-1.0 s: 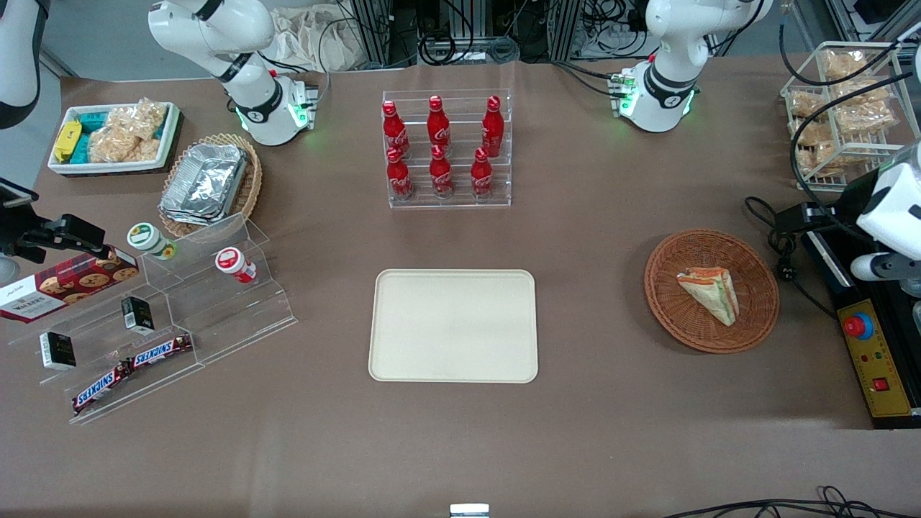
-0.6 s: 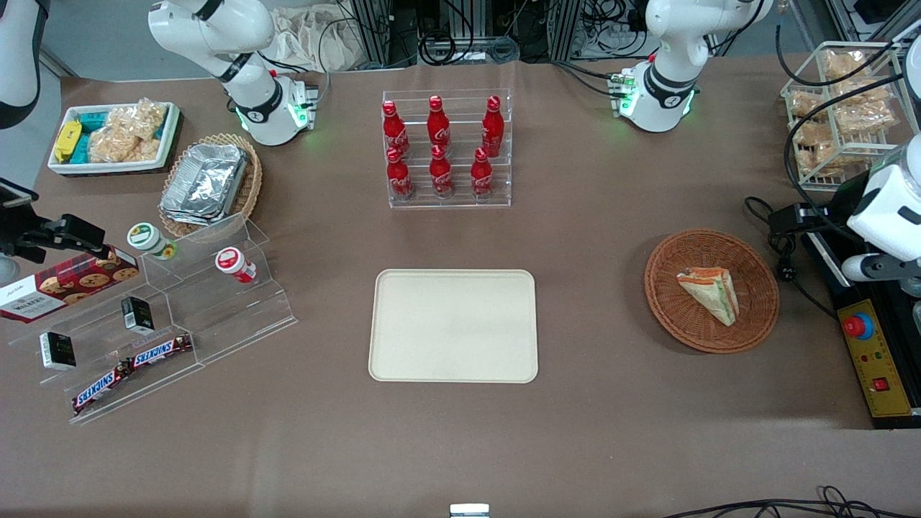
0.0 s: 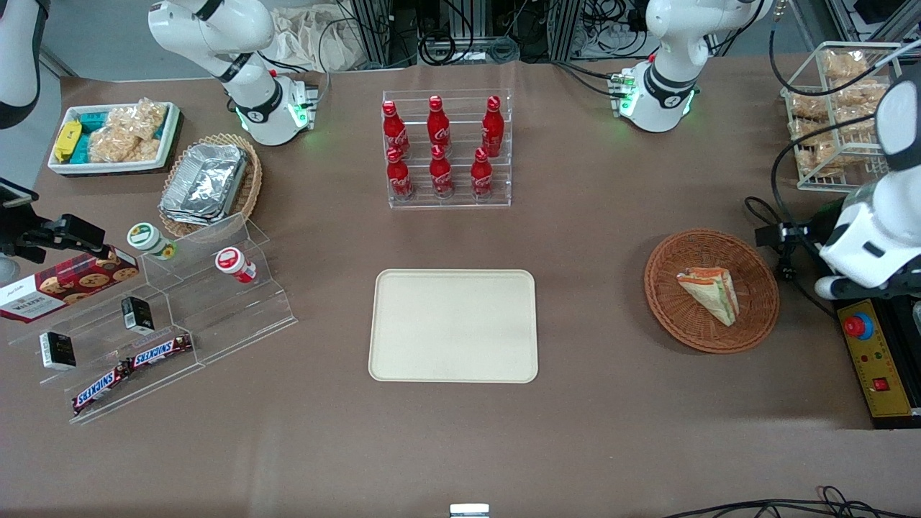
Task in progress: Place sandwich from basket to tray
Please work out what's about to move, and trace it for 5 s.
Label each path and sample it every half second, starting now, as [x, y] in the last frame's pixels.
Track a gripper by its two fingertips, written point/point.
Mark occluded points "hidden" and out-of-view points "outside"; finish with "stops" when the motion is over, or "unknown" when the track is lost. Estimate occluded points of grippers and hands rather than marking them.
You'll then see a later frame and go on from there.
wrapped triangular sandwich: [712, 292] [712, 292] [712, 292] [712, 292] [717, 287] [734, 269] [651, 292] [567, 315] [511, 331] stops
gripper: [760, 248]/[815, 243] [741, 274]/[784, 263] [720, 301]/[751, 279] [703, 304]/[729, 283] [715, 293]/[726, 285] [732, 271]/[741, 266] [593, 286]/[602, 285] [514, 311]/[522, 312] [503, 326]/[517, 327] [508, 316]/[550, 315] [586, 284]/[640, 283]

